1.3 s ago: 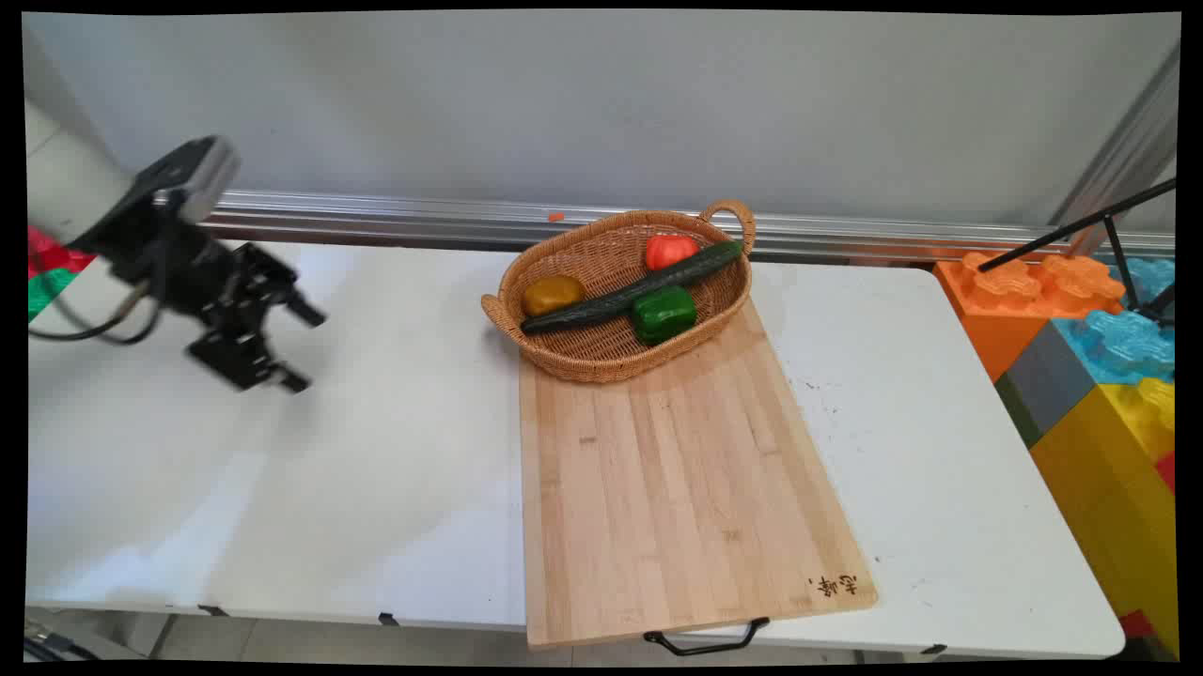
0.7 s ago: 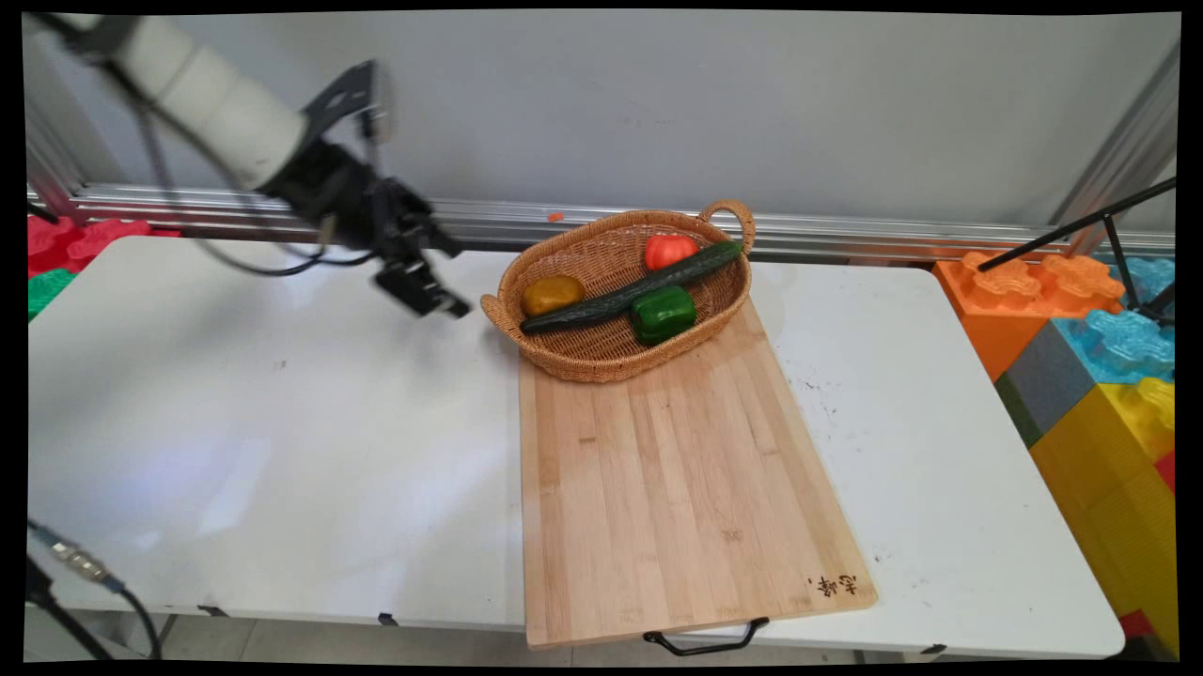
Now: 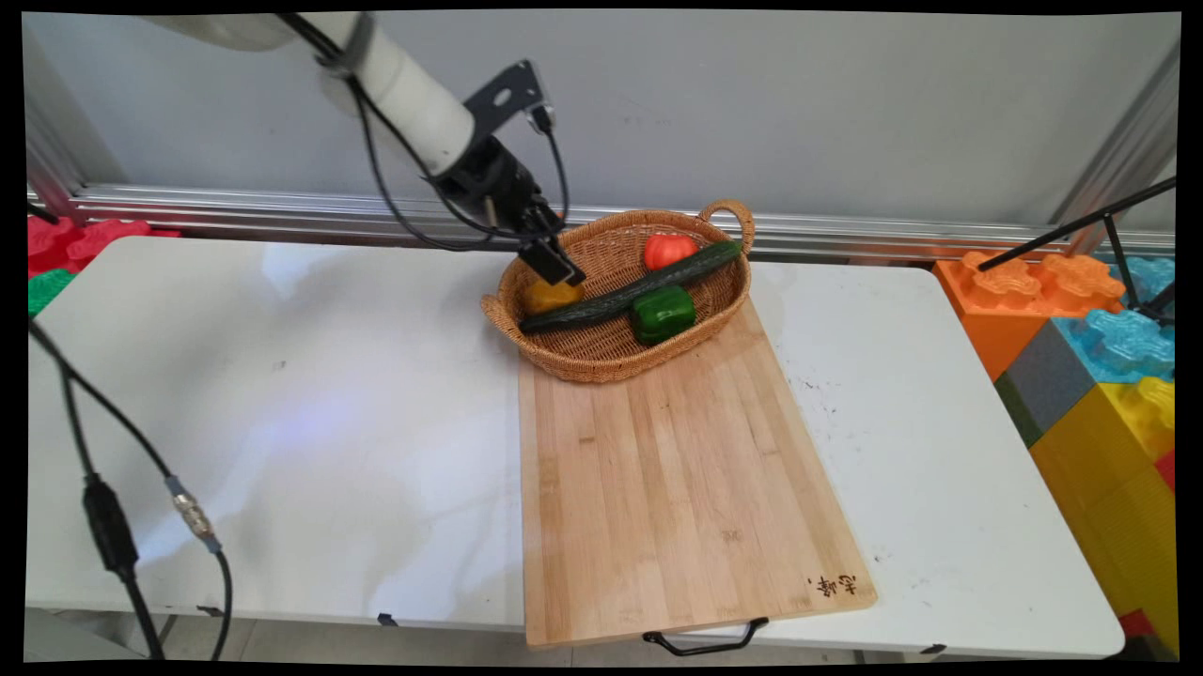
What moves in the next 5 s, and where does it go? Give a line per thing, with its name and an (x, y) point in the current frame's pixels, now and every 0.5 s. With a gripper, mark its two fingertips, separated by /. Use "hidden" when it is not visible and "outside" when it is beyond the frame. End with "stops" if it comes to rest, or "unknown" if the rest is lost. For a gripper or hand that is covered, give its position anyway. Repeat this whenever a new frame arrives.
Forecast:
long green cucumber: (635, 293) (635, 293) (635, 293) (637, 288) (644, 264) (655, 243) (677, 253) (680, 349) (683, 445) (685, 500) (686, 510)
black robot gripper: (579, 280)/(562, 238) (593, 294)/(577, 257) (607, 308)/(592, 275) (620, 315)/(605, 285) (626, 291)/(612, 263) (636, 272)/(623, 246) (656, 283)/(644, 257) (654, 377)/(642, 350) (651, 470)/(640, 443) (656, 530)/(644, 491) (668, 553)/(655, 489)

